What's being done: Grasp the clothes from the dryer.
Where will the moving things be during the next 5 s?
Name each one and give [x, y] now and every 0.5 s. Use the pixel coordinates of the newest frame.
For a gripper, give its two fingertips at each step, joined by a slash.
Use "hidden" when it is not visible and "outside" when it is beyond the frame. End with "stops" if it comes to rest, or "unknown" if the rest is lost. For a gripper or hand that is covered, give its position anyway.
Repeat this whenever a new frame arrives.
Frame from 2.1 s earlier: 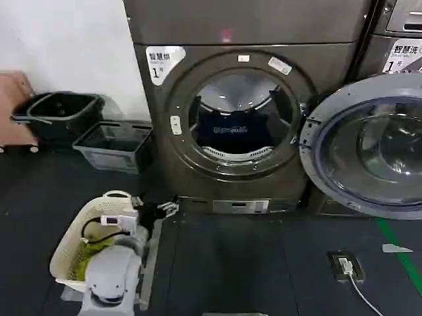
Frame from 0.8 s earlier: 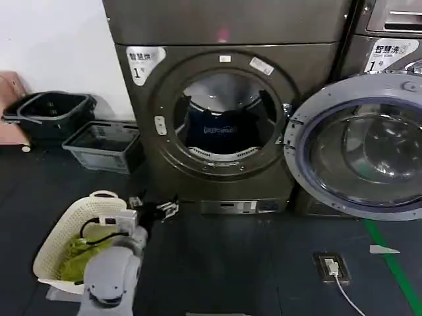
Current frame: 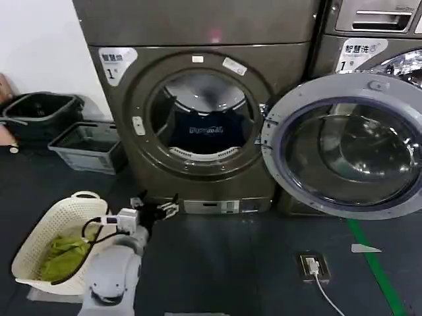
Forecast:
navy blue printed shirt: [206, 134] [200, 134] [193, 134] [189, 134] [188, 136] [187, 140] [185, 144] [185, 150] [182, 156] [180, 165] [179, 174]
robot's left gripper: [149, 194]/[173, 197] [150, 196]/[173, 198] [150, 196]/[174, 199] [152, 197]/[176, 199] [154, 195]/[178, 199] [155, 193]/[179, 196] [155, 195]/[179, 198] [157, 197]/[180, 201] [157, 199]/[180, 203] stops

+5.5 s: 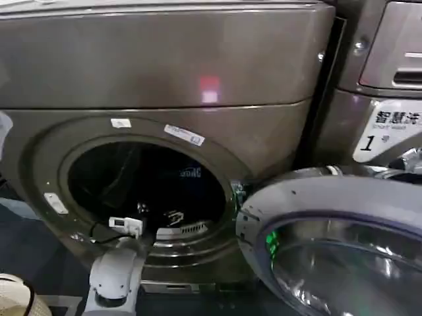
navy blue printed shirt: [178, 182] [177, 194] [177, 199] [178, 201] stops
robot's left gripper: [155, 201]/[178, 205] [155, 200]/[178, 205] [162, 193]/[183, 196] [169, 178]/[189, 181] [177, 160]/[194, 168] [190, 163]/[193, 181] [187, 176]/[185, 194] [190, 193]/[188, 210] [188, 212]/[188, 212] [190, 215]/[190, 215] [196, 204]/[196, 204]

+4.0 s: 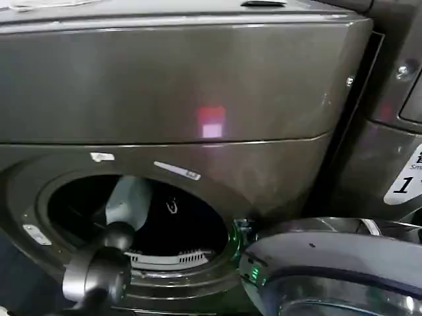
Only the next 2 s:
robot's left gripper: [188, 212]/[188, 212] [190, 215]/[190, 215] [196, 204]/[196, 204] [203, 153]/[203, 153] [190, 129]/[190, 129]

